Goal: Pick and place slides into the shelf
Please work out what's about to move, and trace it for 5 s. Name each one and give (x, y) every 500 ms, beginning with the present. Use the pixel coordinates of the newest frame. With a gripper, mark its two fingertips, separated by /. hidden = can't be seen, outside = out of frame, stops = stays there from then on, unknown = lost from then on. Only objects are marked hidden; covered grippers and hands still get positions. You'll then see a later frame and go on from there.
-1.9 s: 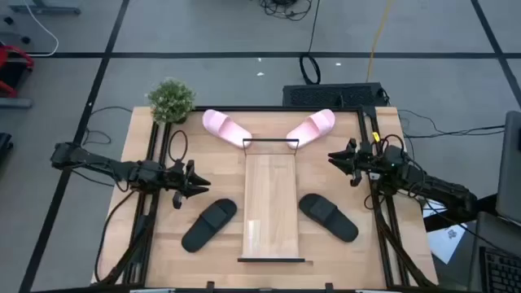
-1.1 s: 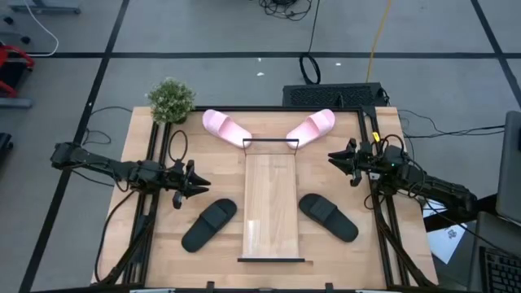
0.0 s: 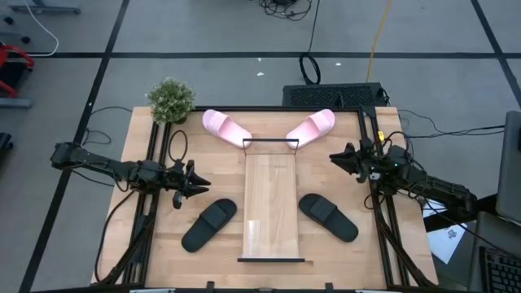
robot's left gripper: (210, 185)/(209, 191) (210, 180)/(209, 186) (176, 143)/(172, 148) (183, 127)/(183, 132) (197, 133)/(201, 138) (210, 142)/(214, 147) (209, 129)/(214, 130) (211, 130)/(215, 130) (209, 129)/(214, 128) (214, 131)/(220, 130) (219, 131)/(224, 131)
robot's right gripper: (330, 162)/(328, 159) (403, 130)/(399, 125) (383, 125)/(382, 119) (328, 113)/(331, 108) stops

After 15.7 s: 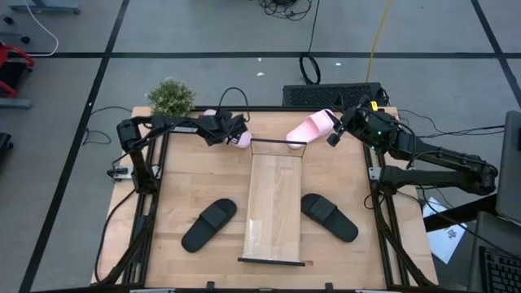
pink slide: (226, 129) (233, 113) (243, 122) (253, 147) (261, 168) (264, 176) (267, 172) stops
robot's left gripper: (219, 127)/(219, 127) (220, 101)/(220, 101) (231, 107)/(231, 107) (239, 139)/(239, 139) (253, 153)/(253, 153) (257, 160)/(257, 160) (261, 157)/(261, 157) (265, 156)/(265, 156) (267, 156)/(267, 156) stops
robot's right gripper: (326, 110)/(330, 105) (326, 110)/(330, 105) (327, 109)/(331, 105) (315, 124)/(316, 118) (310, 151)/(307, 147) (300, 149)/(295, 143) (303, 151)/(294, 144) (301, 153)/(294, 146) (297, 153)/(290, 146) (296, 152)/(289, 145) (296, 159)/(289, 152)

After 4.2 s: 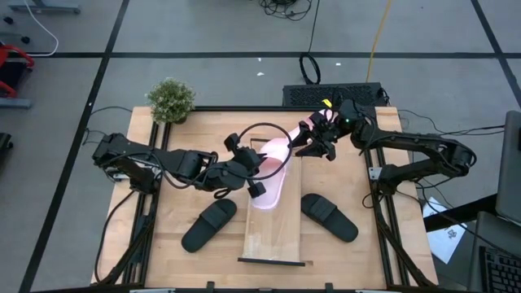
pink slide: (270, 173) (271, 173) (269, 172) (267, 170) (270, 153) (273, 135) (277, 142) (288, 134) (286, 146) (279, 163) (277, 168)
robot's left gripper: (267, 156)/(267, 156) (269, 154)/(269, 154) (269, 150)/(269, 150) (272, 145)/(272, 145) (271, 148)/(273, 150) (263, 159)/(265, 163) (225, 163)/(227, 166) (213, 156)/(215, 159) (211, 152)/(213, 155) stops
robot's right gripper: (295, 152)/(288, 145) (296, 157)/(288, 150) (296, 158)/(289, 153) (294, 158)/(292, 156) (293, 152)/(293, 152) (298, 130)/(298, 130) (304, 133)/(304, 133) (318, 135)/(318, 135) (308, 157)/(308, 157) (293, 171)/(293, 171) (288, 179)/(288, 179)

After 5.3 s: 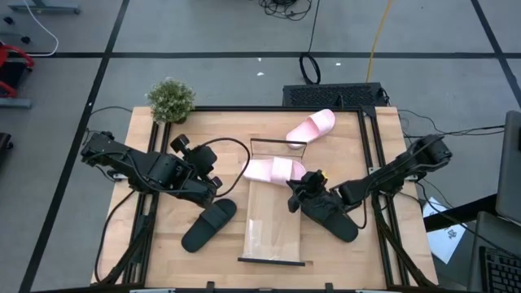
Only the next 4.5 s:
robot's right gripper: (288, 180)/(288, 180) (295, 179)/(295, 179) (295, 174)/(295, 174) (294, 171)/(294, 171) (290, 170)/(290, 170) stops

